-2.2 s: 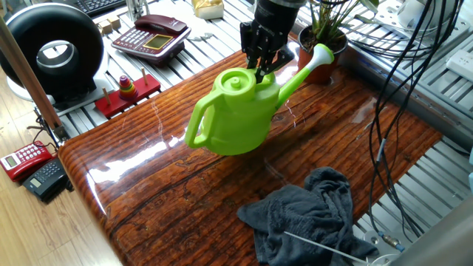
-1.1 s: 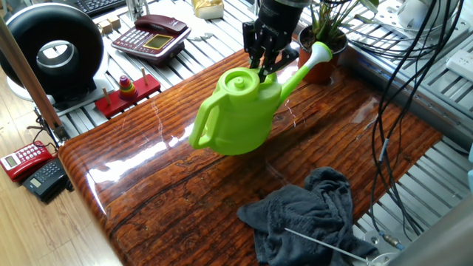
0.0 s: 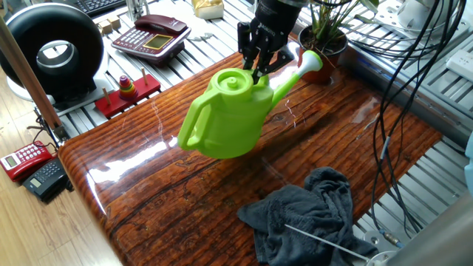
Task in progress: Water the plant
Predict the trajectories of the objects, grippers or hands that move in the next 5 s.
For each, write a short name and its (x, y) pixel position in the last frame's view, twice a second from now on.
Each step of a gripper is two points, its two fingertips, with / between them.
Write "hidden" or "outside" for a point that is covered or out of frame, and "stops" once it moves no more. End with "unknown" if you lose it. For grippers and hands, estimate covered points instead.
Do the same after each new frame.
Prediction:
green watering can: (234, 111) (240, 110) (249, 108) (259, 102) (258, 91) (256, 85) (263, 86) (271, 86) (271, 81) (257, 83) (240, 91)
gripper: (248, 81)/(248, 81) (252, 81)/(252, 81) (261, 80)/(260, 80) (269, 75)/(269, 75) (267, 66)/(267, 66) (264, 61)/(264, 61) (271, 64)/(271, 64) (277, 61)/(277, 61) (276, 53)/(276, 53) (266, 54)/(265, 54) (249, 62)/(248, 62)

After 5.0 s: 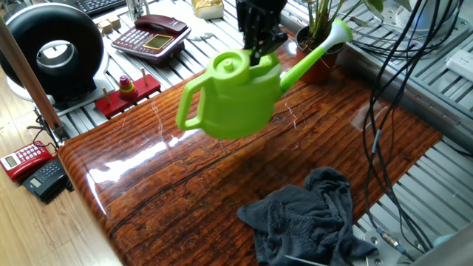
green watering can: (240, 91) (233, 96) (238, 97) (238, 98) (243, 94) (242, 91) (240, 90) (242, 89) (245, 88) (248, 88) (250, 88)
gripper: (251, 61)/(250, 61) (242, 68)/(242, 67) (244, 69)/(244, 68) (245, 69)/(245, 69) (250, 64)/(249, 64) (252, 59)/(252, 58) (251, 56)/(251, 56) (256, 55)/(255, 54) (259, 54)/(258, 53) (262, 54)/(262, 53) (265, 54)/(264, 53)

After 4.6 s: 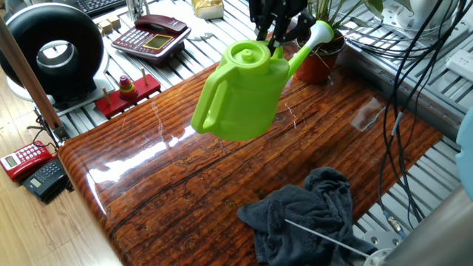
green watering can: (248, 88) (250, 88) (253, 87) (254, 85) (256, 81) (259, 78) (258, 78) (259, 77) (259, 75) (258, 73) (254, 71)
gripper: (263, 54)/(262, 53) (265, 54)/(265, 53) (267, 54)/(267, 53) (269, 52)/(268, 52) (268, 50)/(268, 50) (274, 45)/(274, 45) (273, 46)/(273, 45) (274, 44)/(274, 43) (274, 41)/(274, 41) (272, 39)/(272, 39) (269, 37)/(269, 37)

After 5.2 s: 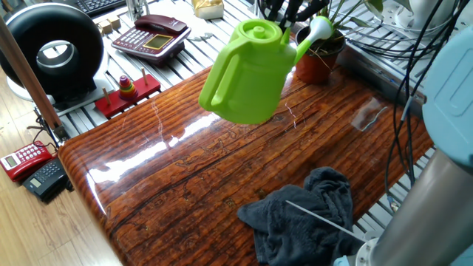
green watering can: (253, 70) (252, 68) (253, 67) (253, 66) (254, 66) (253, 65) (256, 65) (264, 66) (269, 66) (272, 67) (274, 67)
gripper: (268, 35)/(268, 35) (268, 33)/(268, 33) (271, 32)/(270, 32) (270, 31)/(270, 30) (272, 30)/(271, 30) (271, 29)/(271, 29) (273, 29)/(273, 29) (283, 31)/(282, 31) (286, 31)/(285, 31) (289, 32)/(288, 32) (291, 33)/(290, 33)

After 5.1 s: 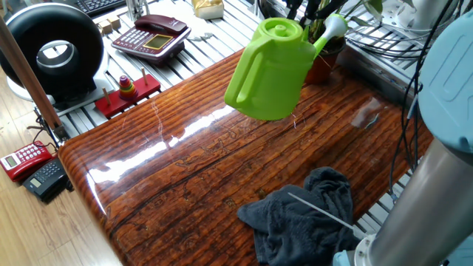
green watering can: (275, 67) (272, 67) (268, 68) (265, 69) (263, 72) (261, 77) (254, 83) (246, 88) (241, 93) (238, 98) (242, 99)
gripper: (291, 33)/(291, 33) (289, 33)/(289, 33) (283, 35)/(282, 35) (280, 38)/(279, 38) (274, 44)/(273, 43) (269, 51)/(269, 51) (263, 57)/(262, 56) (253, 65)/(253, 64) (246, 70)/(245, 70) (244, 76)/(244, 76) (245, 85)/(242, 74)

